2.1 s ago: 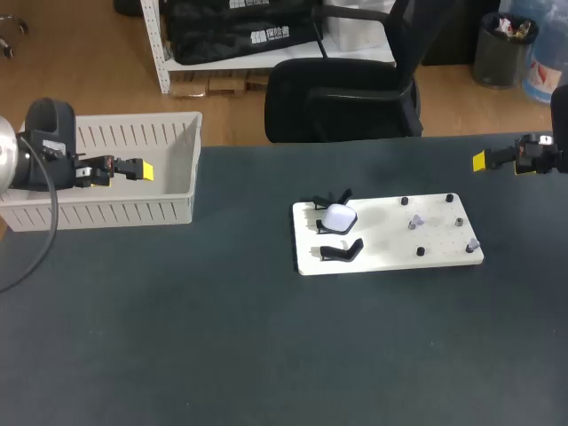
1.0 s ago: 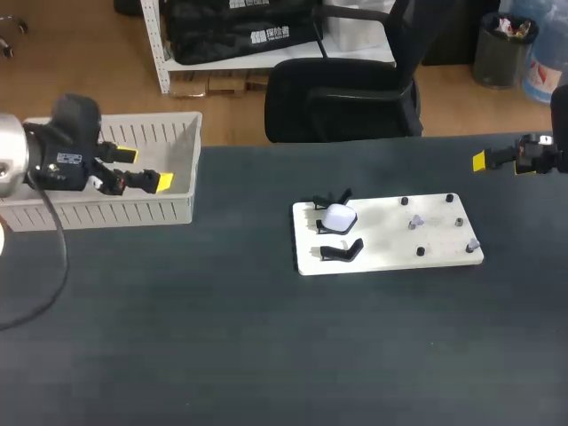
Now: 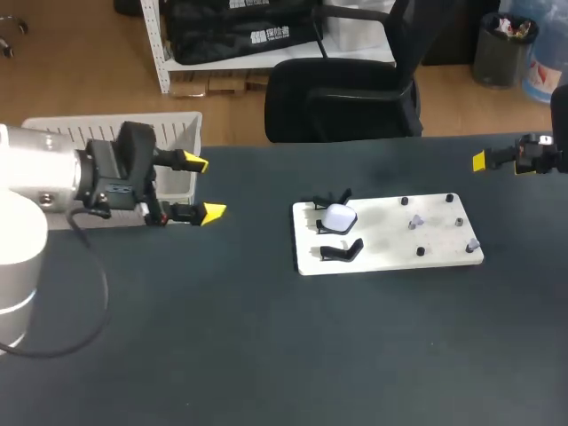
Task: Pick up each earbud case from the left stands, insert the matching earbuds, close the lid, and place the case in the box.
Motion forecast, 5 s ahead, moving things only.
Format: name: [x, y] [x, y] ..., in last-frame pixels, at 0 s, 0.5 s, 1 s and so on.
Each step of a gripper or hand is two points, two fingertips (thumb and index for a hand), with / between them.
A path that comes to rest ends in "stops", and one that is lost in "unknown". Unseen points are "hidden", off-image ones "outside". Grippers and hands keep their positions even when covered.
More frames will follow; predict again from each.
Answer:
lavender earbud case: [339, 217] [339, 217] [339, 217] [339, 217] [339, 217] [339, 217] [339, 217] [339, 216] [338, 214] [333, 193] [348, 174]
robot's left gripper: [204, 166]/[220, 207] [256, 181]/[265, 223] [283, 195]/[294, 234] [289, 195]/[299, 234] [311, 196]/[323, 233] [324, 201]/[334, 233] [332, 209]/[340, 233] [336, 214]/[341, 228] [337, 217]/[340, 226] [329, 196]/[332, 205] [349, 168]/[352, 177]
robot's right gripper: [478, 167]/[516, 170] [478, 167]/[516, 170] [478, 167]/[516, 170] [478, 167]/[516, 170] [478, 167]/[516, 170] [478, 167]/[516, 170] [478, 167]/[516, 170] [478, 167]/[516, 170] [478, 167]/[516, 170] [478, 167]/[516, 170] [431, 181]/[468, 179]

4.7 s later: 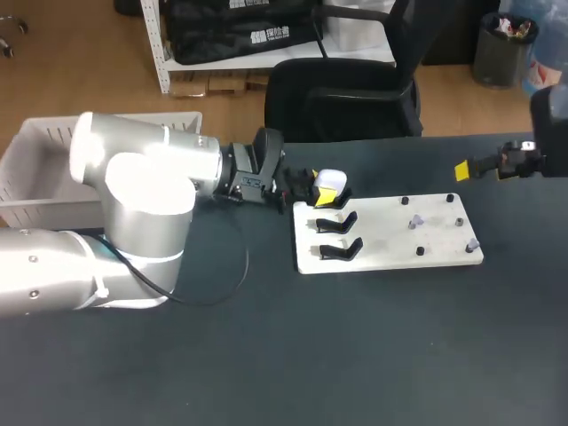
lavender earbud case: [330, 183] [361, 168] [378, 165] [381, 170] [378, 169] [373, 164] [368, 159] stops
robot's left gripper: [330, 185]/[333, 194] [362, 164]/[365, 174] [381, 166]/[383, 178] [383, 175]/[384, 186] [386, 175]/[387, 186] [376, 167]/[378, 177] [370, 162]/[372, 173] stops
robot's right gripper: [461, 176]/[498, 175] [417, 188]/[454, 184] [398, 187]/[434, 183] [401, 181]/[436, 176] [403, 177]/[439, 172] [427, 178]/[466, 171] [459, 204]/[502, 194] [464, 220]/[512, 208] [474, 244]/[524, 222] [466, 266]/[511, 242] [467, 255]/[498, 238]

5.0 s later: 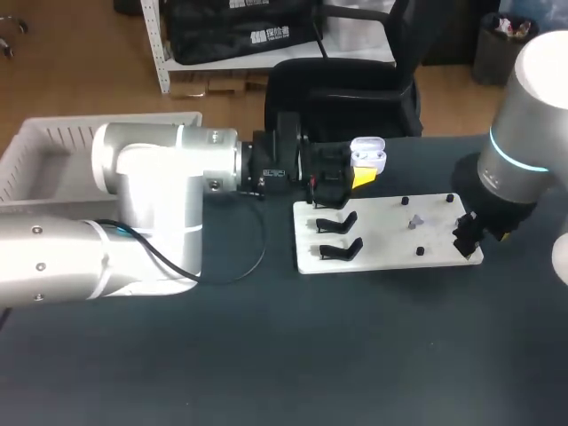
lavender earbud: hidden hidden hidden hidden hidden hidden [470, 220] [467, 215] [458, 208] [447, 201] [425, 179]
human hand: outside outside outside outside outside outside outside [49, 76]/[41, 88] [91, 79]/[83, 89] [145, 83]/[137, 90] [258, 33]/[250, 41]
robot's right gripper: [467, 255]/[498, 238] [469, 251]/[490, 240] [468, 255]/[485, 246] [469, 252]/[482, 247] [471, 250]/[479, 246] [472, 240]/[482, 237] [464, 231]/[476, 230] [464, 225]/[476, 226] [452, 204]/[462, 209] [442, 207]/[452, 213] [420, 183]/[430, 188]

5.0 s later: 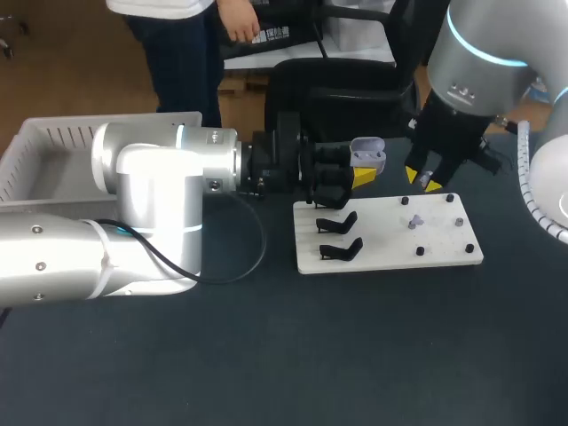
lavender earbud: [425, 179] [402, 147] [386, 141] [380, 143] [378, 146] stops
human hand: [258, 33]/[250, 41] [238, 6]/[232, 13] [232, 5]/[226, 13] [221, 14]/[214, 22] [208, 30]/[201, 39] [191, 68]/[189, 82] [175, 77]/[172, 91] [180, 74]/[179, 88] [186, 78]/[185, 92] [190, 83]/[188, 97] [184, 82]/[182, 96]
robot's right gripper: [420, 183]/[430, 188] [398, 151]/[409, 156] [382, 144]/[392, 148] [380, 142]/[390, 147] [376, 147]/[386, 151] [375, 150]/[385, 154] [376, 149]/[386, 153] [376, 150]/[386, 154] [376, 152]/[386, 156] [375, 156]/[384, 161] [374, 157]/[384, 161]

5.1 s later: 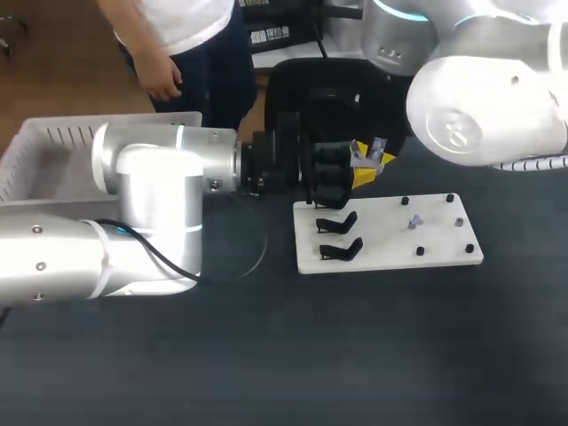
robot's right gripper: [373, 156]/[386, 162] [362, 149]/[385, 157] [381, 173]/[443, 185] [420, 207]/[477, 222] [414, 213]/[463, 230] [405, 216]/[447, 232] [406, 218]/[431, 227] [403, 219]/[431, 229] [409, 223]/[429, 230] [414, 223]/[425, 227] [416, 223]/[424, 226]

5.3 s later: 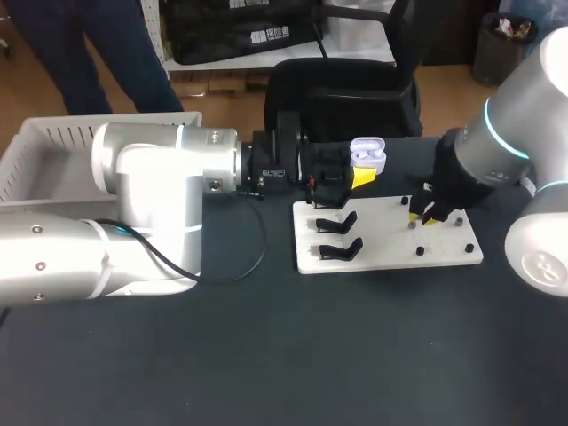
lavender earbud: [419, 217] [424, 209] [415, 188] [389, 164] [366, 154] stops
robot's right gripper: [416, 219]/[424, 222] [420, 211]/[429, 212] [416, 190]/[426, 188] [387, 167]/[396, 165] [359, 153]/[369, 151] [360, 149]/[369, 147] [363, 150]/[372, 146] stops

